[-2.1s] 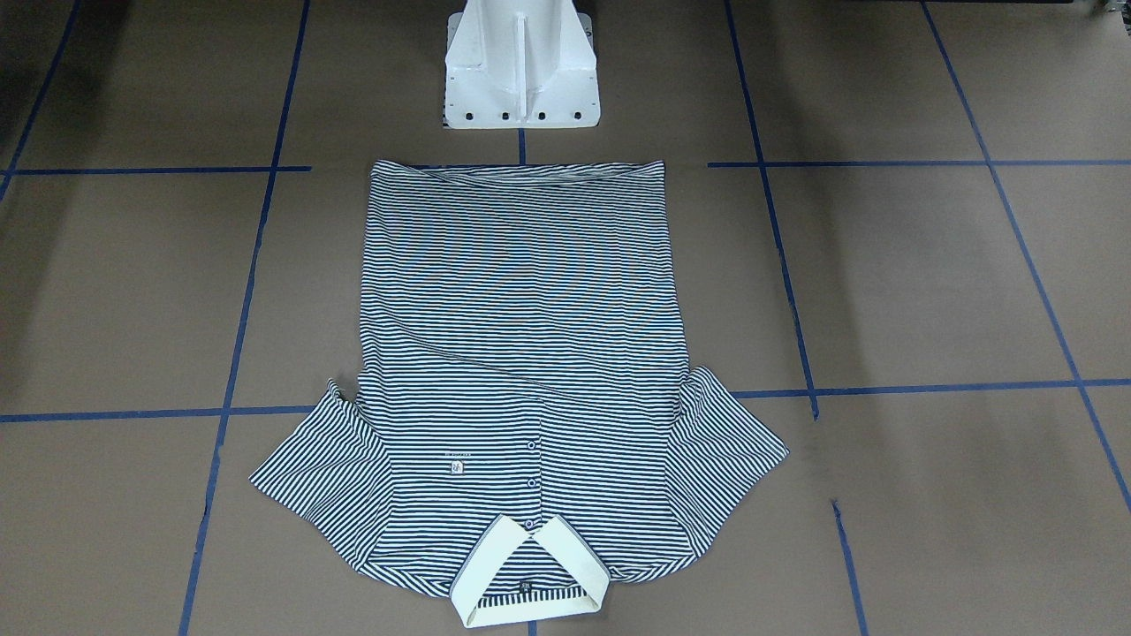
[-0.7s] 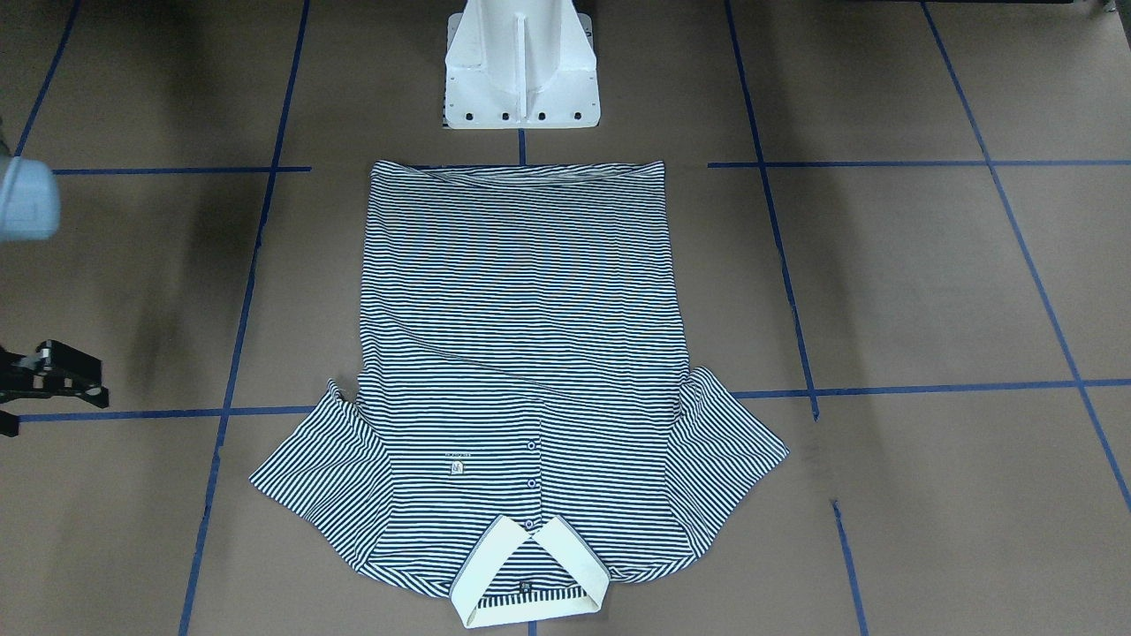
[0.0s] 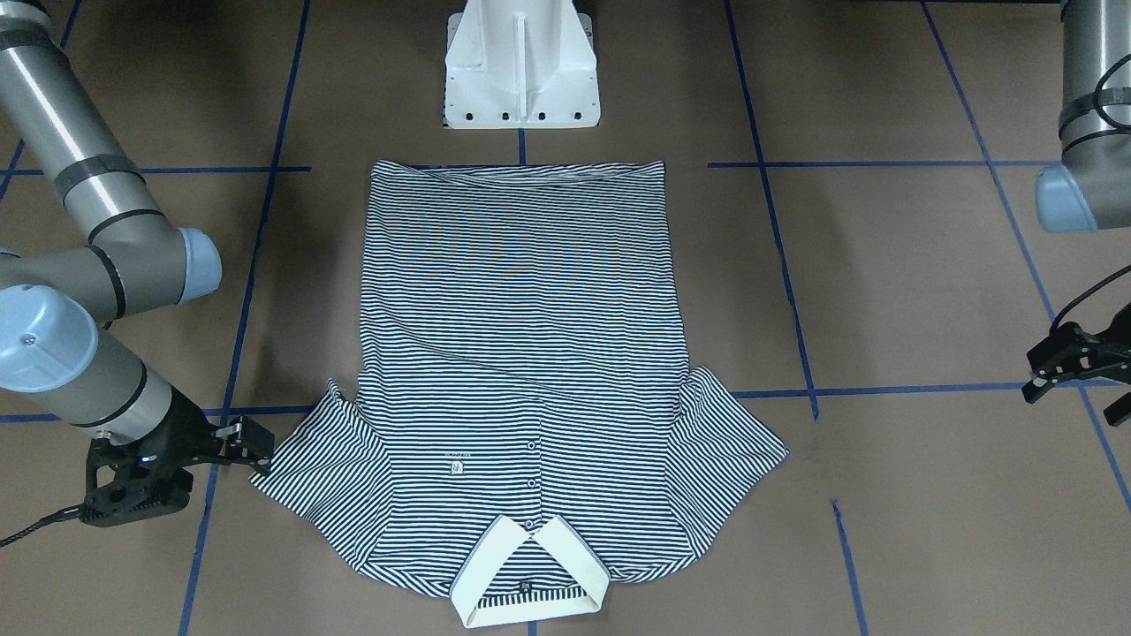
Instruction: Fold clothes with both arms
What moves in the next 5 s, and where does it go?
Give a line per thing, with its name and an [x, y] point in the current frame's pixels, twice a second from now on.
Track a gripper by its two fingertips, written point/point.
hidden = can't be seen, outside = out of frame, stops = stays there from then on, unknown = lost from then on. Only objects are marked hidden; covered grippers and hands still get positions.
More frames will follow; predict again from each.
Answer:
robot's left gripper: [1106, 419]/[1030, 397] [1111, 427]/[1032, 406] [1111, 427]/[1032, 406] [1111, 427]/[1032, 406] [1110, 426]/[1031, 405] [1112, 423]/[1033, 402] [1112, 422]/[1034, 402] [1107, 423]/[1030, 403] [970, 432]/[903, 426] [826, 427]/[767, 433] [803, 430]/[745, 438]
robot's right gripper: [266, 471]/[193, 487] [294, 467]/[224, 483] [294, 469]/[234, 483] [272, 480]/[269, 481] [313, 463]/[311, 464] [396, 444]/[395, 445] [456, 454]/[454, 455] [463, 465]/[422, 476] [462, 431]/[388, 441] [345, 396]/[266, 400] [298, 390]/[219, 400]

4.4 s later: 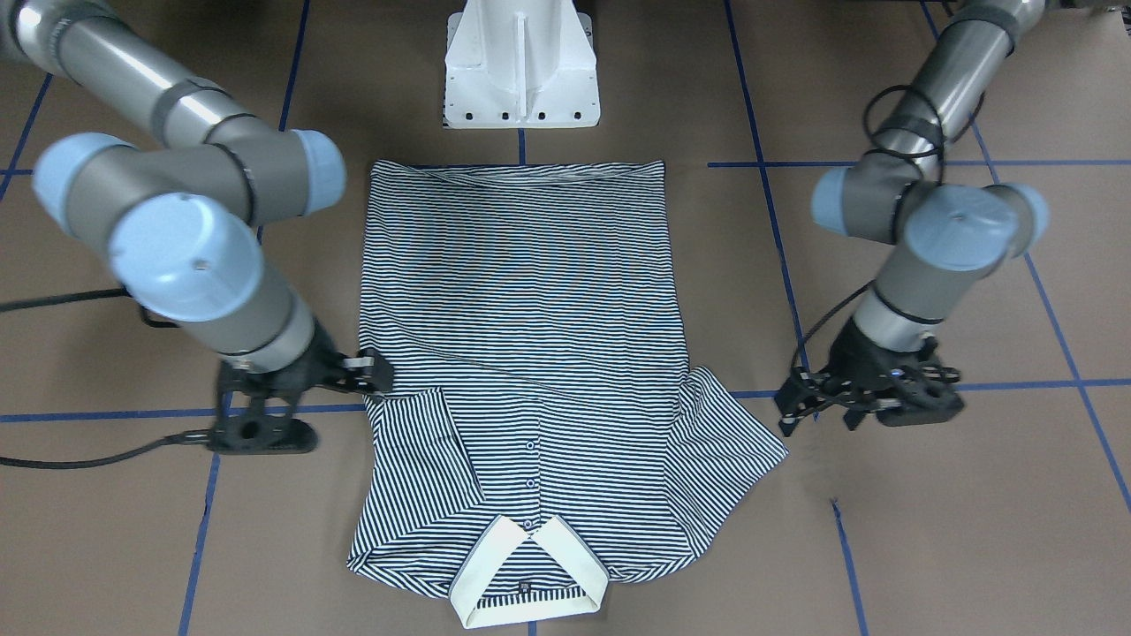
robot's left gripper: [841, 427]/[780, 432] [804, 429]/[745, 436] [804, 439]/[745, 449] [799, 449]/[746, 457] [787, 453]/[755, 458] [768, 450]/[761, 451] [721, 425]/[720, 426] [615, 448]/[614, 448] [606, 457]/[589, 459] [640, 415]/[574, 419] [689, 330]/[623, 331]
robot's right gripper: [367, 397]/[290, 400] [299, 391]/[219, 400] [300, 387]/[221, 397] [300, 388]/[221, 398] [299, 388]/[220, 398] [297, 388]/[219, 398] [294, 388]/[215, 397] [291, 387]/[213, 396] [292, 387]/[213, 396] [299, 365]/[223, 373] [339, 267]/[276, 269]

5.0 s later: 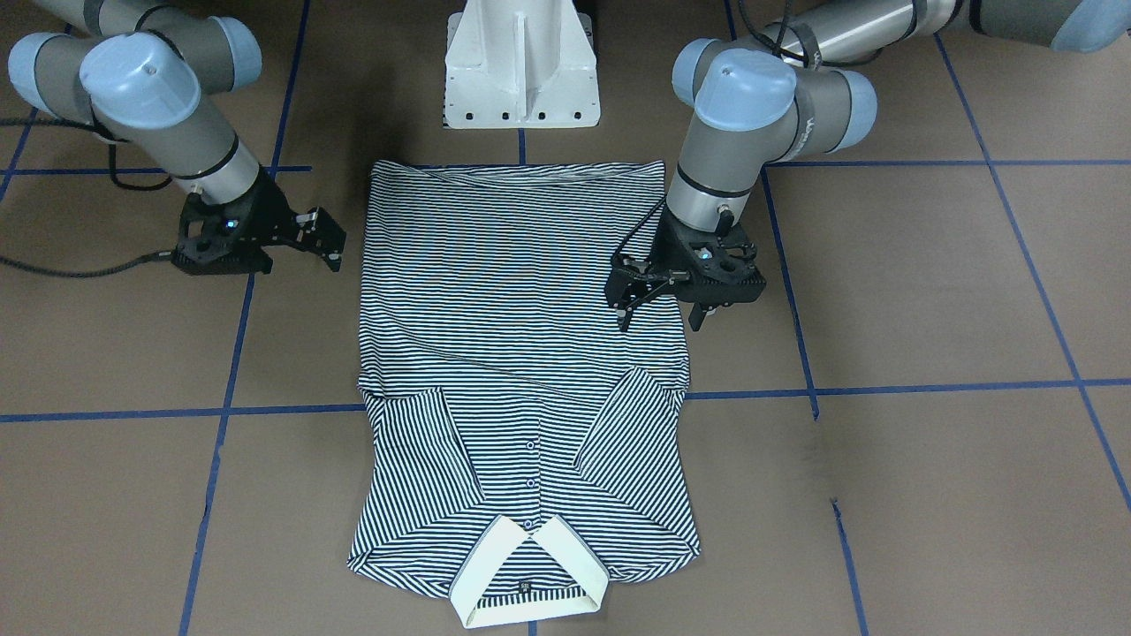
robot's left gripper: [688, 333]/[622, 333] [699, 298]/[632, 297] [702, 295]/[636, 294] [702, 293]/[636, 291] [701, 292]/[635, 290] [703, 291]/[637, 289] [703, 290]/[637, 288] [702, 290]/[636, 288] [698, 288]/[632, 286] [675, 253]/[617, 260] [665, 189]/[617, 204]
robot's right gripper: [337, 271]/[273, 274] [391, 185]/[338, 181] [407, 167]/[356, 161] [409, 169]/[358, 162] [405, 178]/[354, 170] [407, 179]/[356, 171] [401, 180]/[366, 174] [396, 177]/[374, 173] [386, 176]/[385, 176] stops

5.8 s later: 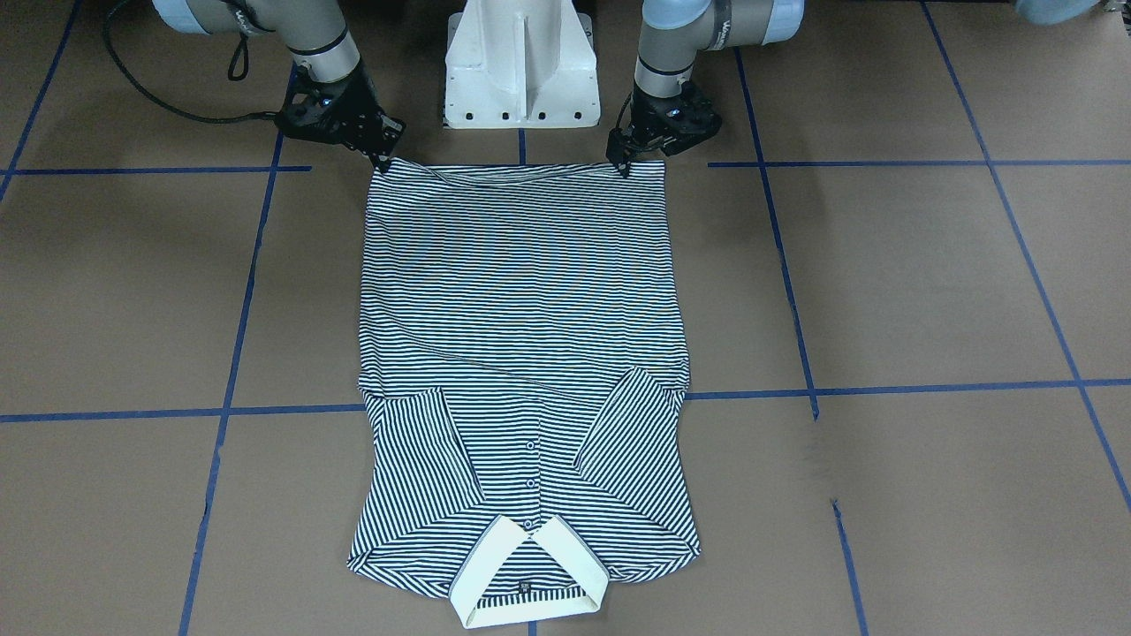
striped polo shirt: [523, 387] [523, 387] [523, 387] [523, 387] [523, 387] [522, 385] [521, 371] [519, 337] [518, 303] [519, 261] [521, 292]
robot's left gripper: [663, 156]/[623, 176] [667, 156]/[630, 175] [668, 160]/[632, 178] [668, 164]/[636, 180] [655, 171]/[648, 175] [651, 170]/[650, 171] [664, 161]/[663, 162] [656, 135]/[655, 135] [669, 83]/[668, 84] [666, 38]/[665, 39] [682, 99]/[682, 100]
robot's right gripper: [387, 172]/[386, 172] [388, 172]/[386, 172] [388, 172]/[386, 172] [387, 172]/[386, 172] [387, 172]/[386, 172] [381, 172]/[379, 172] [366, 173]/[364, 173] [360, 154]/[359, 154] [346, 90]/[344, 90] [350, 68]/[348, 68] [351, 132]/[349, 133]

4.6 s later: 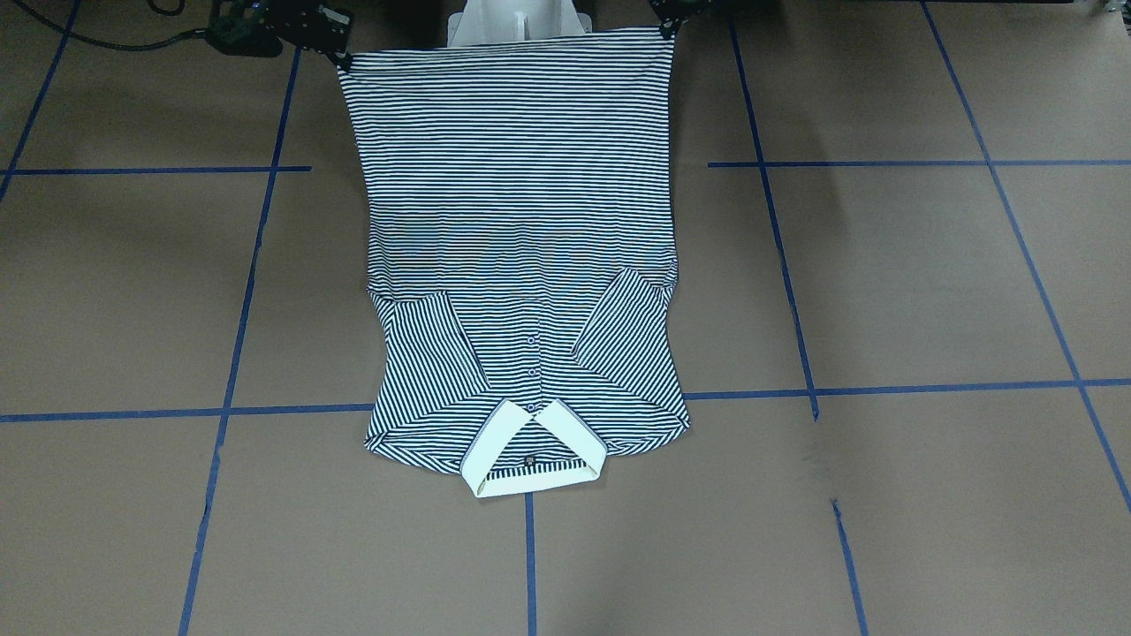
striped polo shirt: [520, 256] [522, 296] [524, 336] [525, 359] stops
robot's left gripper: [665, 39]/[664, 39] [687, 110]/[686, 110] [716, 211]/[715, 211] [719, 315]/[718, 315] [727, 355]/[726, 355] [717, 364]/[716, 365] [710, 371]/[705, 373] [728, 355]/[679, 372] [733, 333]/[681, 349] [732, 328]/[680, 342] [731, 326]/[679, 340]
robot's right gripper: [350, 71]/[349, 71] [351, 145]/[349, 145] [347, 263]/[345, 263] [358, 359]/[356, 359] [356, 415]/[354, 414] [368, 425]/[366, 425] [374, 422]/[369, 421] [391, 408]/[343, 405] [372, 319]/[316, 318] [398, 281]/[344, 279] [404, 274]/[357, 273]

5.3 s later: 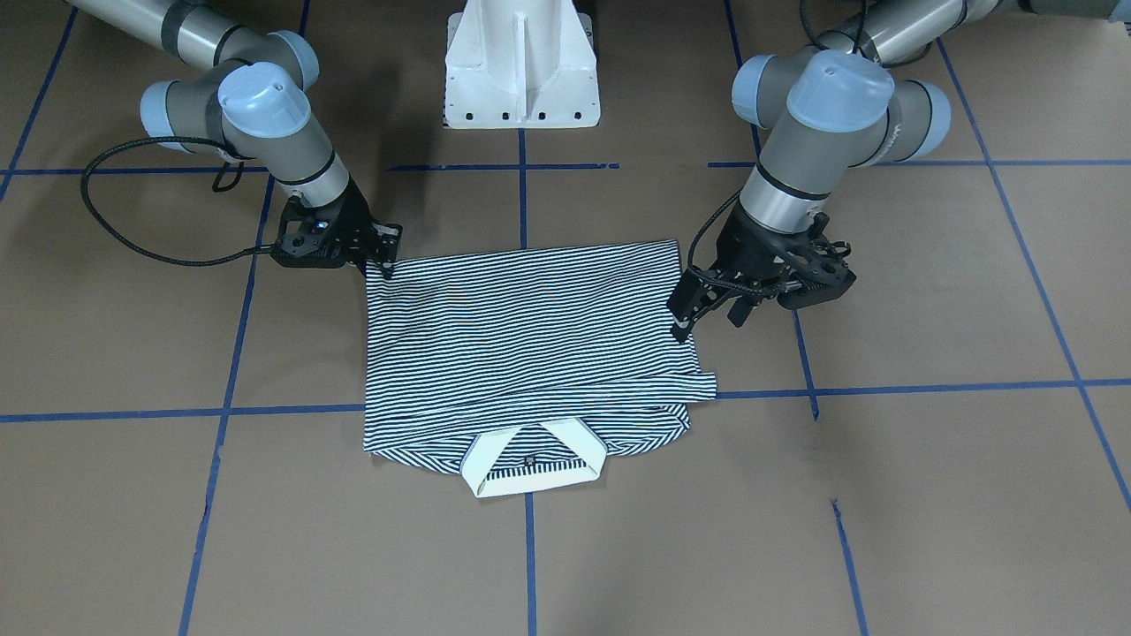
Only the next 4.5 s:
striped polo shirt: [527, 360] [489, 327] [452, 294] [415, 261] stops
robot's left gripper: [731, 325]/[679, 339] [730, 325]/[677, 338] [725, 323]/[671, 336] [708, 310]/[654, 321] [633, 211]/[582, 226] [592, 172]/[547, 193] [588, 174]/[544, 197] [582, 175]/[545, 195] [570, 184]/[557, 191] [567, 191]/[566, 191]
robot's right gripper: [394, 276]/[370, 276] [373, 270]/[372, 269] [323, 196]/[321, 196] [297, 141]/[289, 140] [330, 143]/[283, 140] [343, 163]/[292, 164] [341, 169]/[289, 169] stops

